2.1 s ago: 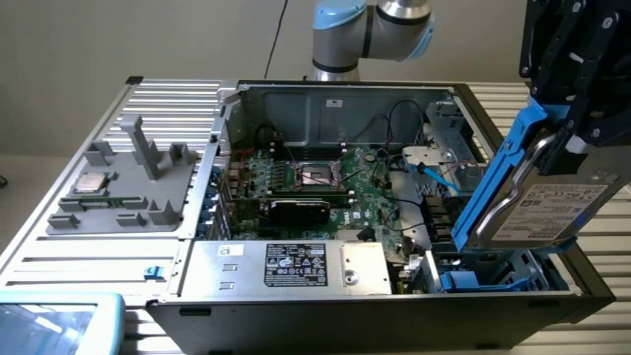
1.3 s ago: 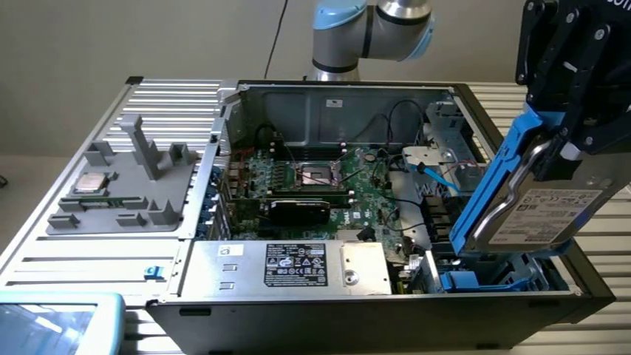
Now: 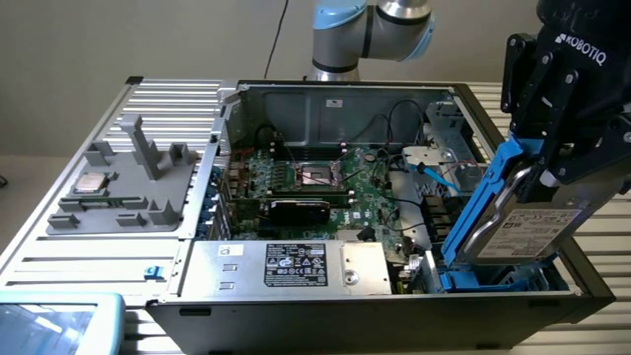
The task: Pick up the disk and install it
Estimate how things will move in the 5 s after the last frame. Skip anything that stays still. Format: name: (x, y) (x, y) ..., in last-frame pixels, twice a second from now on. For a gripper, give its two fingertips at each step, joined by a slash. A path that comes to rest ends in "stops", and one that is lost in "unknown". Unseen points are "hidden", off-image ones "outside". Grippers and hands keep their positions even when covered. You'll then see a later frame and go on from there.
hard disk in blue caddy: (534, 205) (529, 210) (528, 209) (527, 208) (525, 207) (525, 206) (525, 206) (523, 207) (521, 210) stops
gripper: (531, 195)/(514, 171) (525, 202)/(509, 178) (524, 202)/(508, 178) (523, 200)/(507, 176) (521, 197)/(506, 173) (521, 196)/(505, 173) (521, 196)/(505, 173) (520, 197)/(505, 174) (517, 200)/(502, 177) stops

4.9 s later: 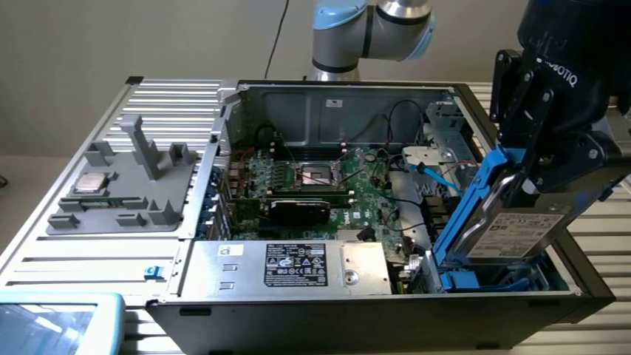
hard disk in blue caddy: (520, 211) (519, 212) (518, 213) (517, 214) (517, 214) (517, 214) (514, 218) (510, 223) (506, 228) (502, 232) (498, 237)
gripper: (515, 201)/(501, 178) (515, 202)/(501, 179) (514, 204)/(500, 180) (512, 205)/(498, 182) (512, 205)/(498, 182) (512, 205)/(498, 182) (510, 208)/(496, 184) (506, 212)/(493, 189) (502, 218)/(489, 195) (497, 223)/(485, 200) (492, 227)/(481, 204)

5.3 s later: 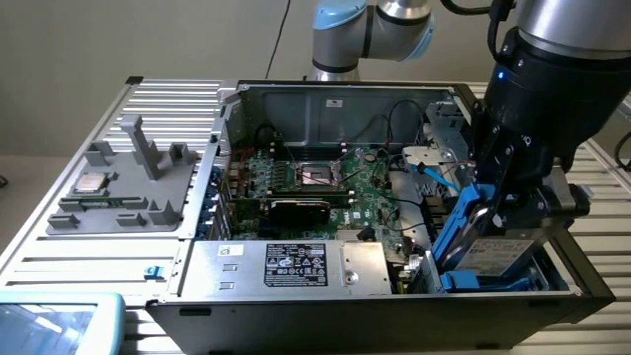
hard disk in blue caddy: (496, 240) (493, 245) (492, 247) (482, 262) (468, 287) stops
gripper: (490, 229)/(478, 207) (486, 233)/(476, 211) (485, 236)/(474, 213) (485, 236)/(474, 213) (487, 239)/(473, 210) (487, 239)/(473, 210) (487, 239)/(473, 210) (487, 239)/(473, 210) (496, 240)/(482, 211) (507, 243)/(492, 213) (508, 243)/(493, 213)

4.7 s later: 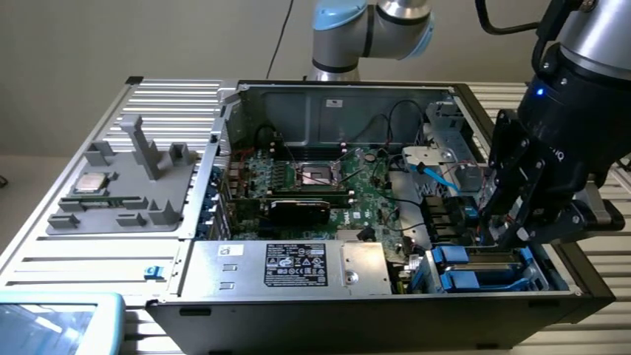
gripper: (511, 243)/(496, 213) (504, 243)/(489, 214) (503, 243)/(488, 214) (519, 243)/(503, 213) (536, 242)/(518, 213) (549, 242)/(531, 212) (559, 242)/(540, 212) (559, 242)/(540, 213) (555, 244)/(539, 215) (550, 246)/(538, 217) (544, 248)/(536, 220)

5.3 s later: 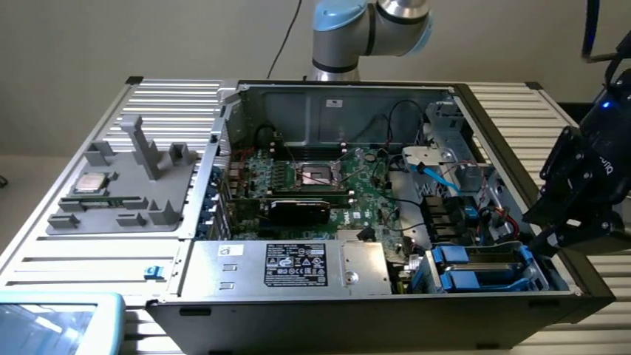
gripper: (541, 249)/(535, 222) (539, 249)/(533, 222) (535, 245)/(530, 219) (532, 242)/(527, 216) (528, 238)/(524, 213) (523, 239)/(520, 214) (518, 241)/(515, 216) (517, 241)/(515, 217) stops

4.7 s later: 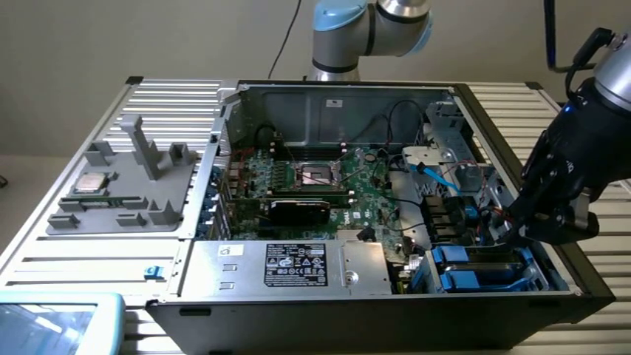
gripper: (516, 242)/(514, 218) (514, 238)/(513, 224) (513, 238)/(512, 225) (511, 238)/(510, 225) (509, 238)/(509, 225) (508, 238)/(508, 225) (507, 235)/(507, 229) (507, 235)/(507, 229) (506, 234)/(506, 230) stops

